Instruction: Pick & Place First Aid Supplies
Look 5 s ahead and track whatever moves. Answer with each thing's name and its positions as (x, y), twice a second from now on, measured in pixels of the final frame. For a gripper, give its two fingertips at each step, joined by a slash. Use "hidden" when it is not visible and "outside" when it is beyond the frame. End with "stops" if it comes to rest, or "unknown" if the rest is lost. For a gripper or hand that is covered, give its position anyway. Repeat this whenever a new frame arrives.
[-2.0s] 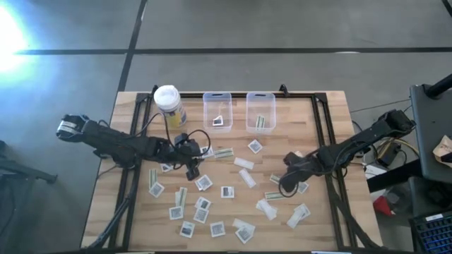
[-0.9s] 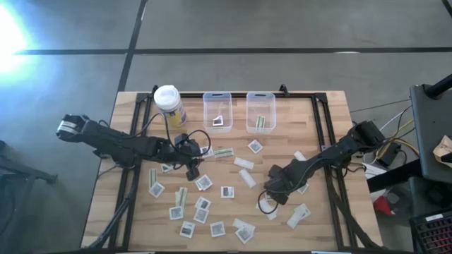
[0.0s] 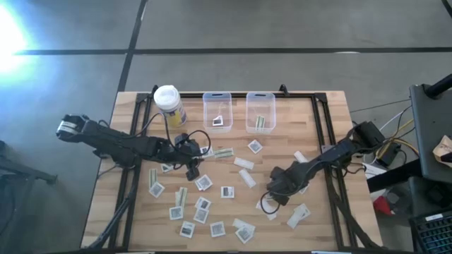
green-printed bandage packet: hidden hidden hidden hidden (278, 155) hidden hidden (260, 108) hidden hidden hidden
robot's left gripper: (203, 155)/(204, 159) (203, 155)/(204, 159) (203, 155)/(204, 159) (201, 155)/(203, 159) (201, 155)/(202, 159) (196, 156)/(198, 160) (191, 156)/(192, 160) (191, 156)/(192, 160) stops
robot's right gripper: (286, 187)/(288, 183) (286, 186)/(287, 185) (287, 185)/(287, 185) (284, 182)/(284, 182) (277, 157)/(277, 157) (269, 128)/(269, 128) (260, 110)/(260, 110) (263, 116)/(263, 116) (265, 121)/(265, 121) (265, 122)/(266, 121) (262, 117)/(265, 114)

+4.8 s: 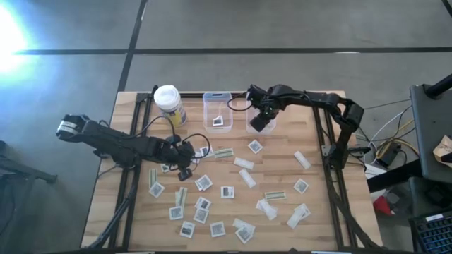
robot's right gripper: (264, 121)/(266, 119) (263, 119)/(266, 116) (268, 137)/(270, 135) (273, 150)/(274, 147) (270, 149)/(271, 147) (269, 149)/(270, 147) (269, 149)/(270, 147) (269, 149)/(270, 147) (268, 149)/(269, 147) (268, 149)/(269, 148) (268, 153)/(269, 151)

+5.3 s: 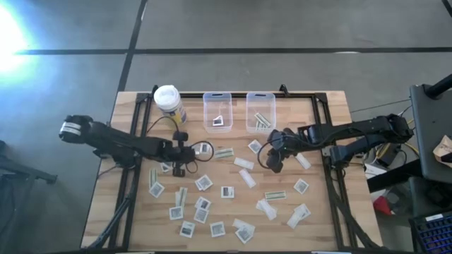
square alcohol wipe packet: (195, 150) (198, 137) hidden (215, 120) stops
robot's left gripper: (191, 154)/(191, 154) (197, 142)/(197, 142) (204, 106)/(204, 106) (209, 112)/(209, 112) (214, 116)/(214, 116) (217, 119)/(217, 121) (213, 113)/(215, 119) (212, 130)/(214, 136) (209, 149)/(210, 155) stops
robot's right gripper: (268, 155)/(269, 153) (268, 156)/(269, 155) (268, 157)/(269, 155) (268, 157)/(269, 156) (268, 157)/(269, 156) (269, 160)/(270, 159) (273, 172)/(274, 170) (282, 186)/(283, 184) (286, 190)/(288, 189) (279, 197)/(283, 195) (284, 198)/(288, 196)

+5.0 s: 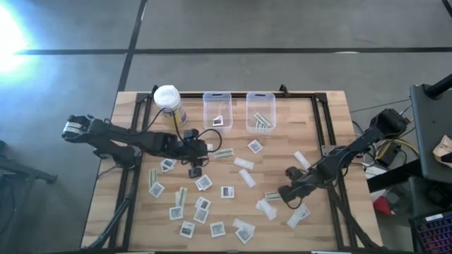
robot's left gripper: (208, 152)/(209, 158) (208, 152)/(209, 158) (208, 152)/(209, 158) (208, 152)/(209, 157) (208, 151)/(209, 157) (208, 151)/(209, 157) (209, 151)/(209, 157) (209, 151)/(209, 157) (216, 152)/(216, 158) (218, 150)/(219, 160) (236, 161)/(235, 171)
robot's right gripper: (284, 198)/(288, 196) (284, 195)/(288, 194) (281, 195)/(285, 194) (280, 196)/(283, 195) (282, 194)/(282, 194) (281, 194)/(281, 194) (278, 190)/(278, 190) (278, 184)/(278, 184) (277, 184)/(277, 184) (274, 186)/(274, 186) (274, 186)/(274, 186)

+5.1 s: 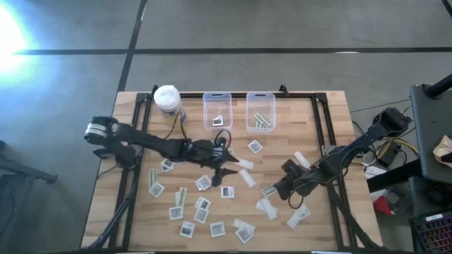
green-printed bandage packet: (270, 190) (270, 188) (268, 186) (265, 185) (263, 185) (261, 186) (255, 171) (250, 151) (244, 148) (238, 149) (236, 150)
robot's left gripper: (239, 162)/(238, 173) (252, 171)/(251, 181) (258, 176)/(256, 185) (260, 179)/(258, 188) (260, 181)/(258, 189) (258, 187)/(258, 187) (253, 172)/(253, 172) (252, 149)/(252, 149) (242, 146)/(242, 146) (240, 150)/(240, 150) (240, 150)/(240, 150)
robot's right gripper: (274, 186)/(274, 186) (273, 184)/(273, 184) (270, 182)/(270, 182) (268, 183)/(268, 183) (265, 182)/(265, 182) (265, 182)/(265, 182) (265, 178)/(266, 176) (267, 167)/(268, 164) (260, 157)/(262, 151) (246, 154)/(249, 145) (238, 155)/(239, 149)

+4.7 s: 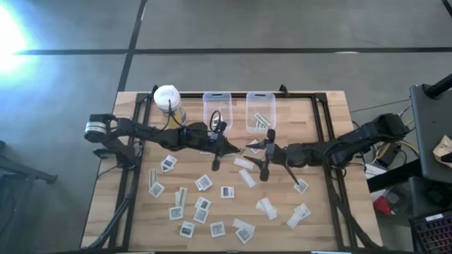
green-printed bandage packet: (236, 150) (236, 149) (235, 148) (236, 149) (236, 149) (235, 148) (235, 148) (236, 144) (250, 128) (260, 113) (266, 108)
robot's left gripper: (240, 150)/(240, 150) (240, 150)/(240, 150) (240, 149)/(240, 149) (240, 149)/(240, 149) (240, 149)/(240, 149) (240, 149)/(240, 149) (240, 149)/(240, 149) (238, 142)/(238, 149) (223, 137)/(224, 145) (218, 145)/(218, 153) (215, 153)/(214, 161)
robot's right gripper: (243, 155)/(245, 146) (240, 152)/(241, 149) (243, 150)/(243, 150) (244, 153)/(245, 147) (243, 151)/(244, 149) (244, 150)/(244, 150) (244, 150)/(244, 150) (245, 149)/(245, 149) (252, 127)/(252, 127) (263, 103)/(263, 103) (264, 110)/(264, 110)

